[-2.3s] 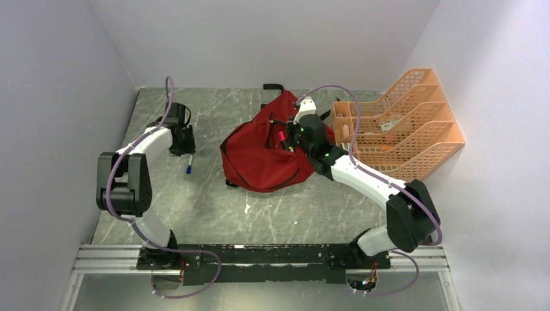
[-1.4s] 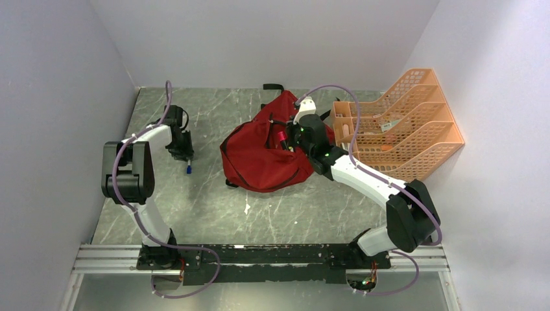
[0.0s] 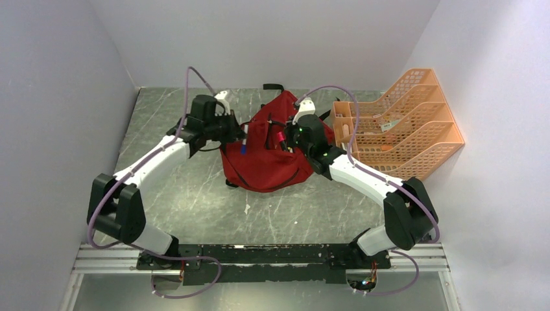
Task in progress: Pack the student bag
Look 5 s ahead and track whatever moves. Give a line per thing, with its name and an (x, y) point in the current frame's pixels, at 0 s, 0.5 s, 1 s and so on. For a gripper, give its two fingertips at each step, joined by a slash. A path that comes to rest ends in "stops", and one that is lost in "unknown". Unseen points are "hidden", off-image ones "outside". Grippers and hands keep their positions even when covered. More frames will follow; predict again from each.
white marker with blue cap: (245, 139) (267, 142) (280, 140) (284, 141) (285, 145) (285, 147) (285, 149) hidden hidden (283, 149) (283, 149)
robot's left gripper: (245, 135)/(245, 135) (273, 143)/(273, 143) (282, 135)/(282, 135) (288, 131)/(288, 131) (288, 132)/(291, 131) (279, 136)/(282, 136) (246, 137)/(249, 136) (241, 139)/(245, 137) (246, 127)/(250, 126) (254, 123)/(256, 122) (248, 135)/(250, 134)
robot's right gripper: (284, 130)/(284, 130) (284, 131)/(284, 131) (284, 131)/(284, 131) (285, 131)/(285, 131) (285, 131)/(285, 131) (285, 130)/(285, 130) (282, 133)/(282, 133) (274, 141)/(277, 140) (273, 133)/(283, 130) (273, 119)/(283, 117) (289, 137)/(296, 136)

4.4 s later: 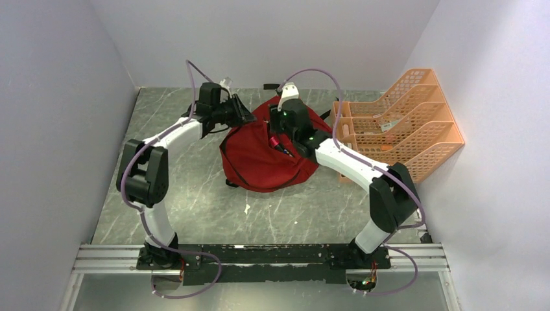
robot's left gripper: (252, 121)/(256, 119) (250, 133)/(253, 131) (243, 137)/(245, 135) (243, 136)/(245, 134) (248, 126)/(250, 125) (251, 131)/(253, 130) (250, 134)/(252, 132) stops
robot's right gripper: (271, 118)/(282, 116) (285, 133)/(292, 132) (295, 137)/(304, 136) (290, 127)/(300, 126) (268, 112)/(278, 112) (256, 119)/(265, 119) (252, 122)/(262, 121) (253, 124)/(257, 124) (254, 122)/(255, 122) (258, 117)/(258, 117) (263, 120)/(263, 120)

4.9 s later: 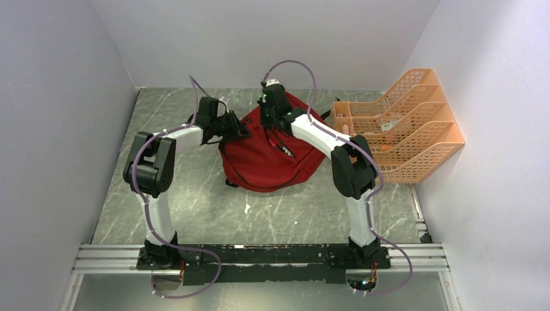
robot's left gripper: (250, 136)/(251, 135) (250, 139)/(251, 138) (252, 133)/(255, 129) (255, 126)/(258, 121) (256, 127)/(258, 122) (259, 129)/(261, 123) (260, 129)/(261, 123) (261, 129)/(262, 125) (263, 127)/(263, 127) (258, 125)/(258, 125) (248, 124)/(248, 124)
robot's right gripper: (262, 119)/(262, 119) (265, 122)/(266, 122) (264, 120)/(264, 120) (262, 120)/(263, 120) (262, 119)/(262, 119) (262, 120)/(262, 120) (262, 121)/(262, 121) (263, 122)/(263, 122) (260, 122)/(261, 122) (266, 126)/(266, 126) (270, 133)/(271, 133)

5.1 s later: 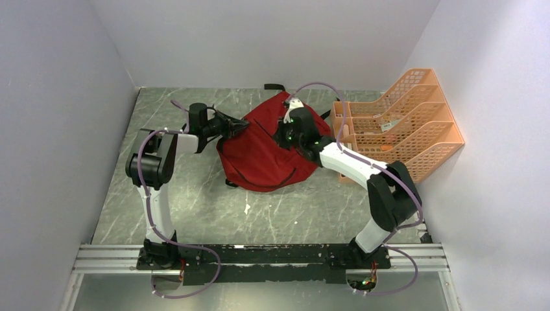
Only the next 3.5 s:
robot's left gripper: (248, 124)/(248, 124) (246, 124)/(246, 124) (245, 124)/(245, 124) (222, 93)/(230, 87) (168, 107)/(190, 104) (162, 135)/(187, 130) (163, 137)/(187, 131) unknown
robot's right gripper: (274, 136)/(275, 136) (292, 144)/(293, 144) (296, 148)/(297, 148) (295, 126)/(310, 126) (307, 117)/(333, 118) (316, 123)/(342, 127) (316, 124)/(341, 130) unknown

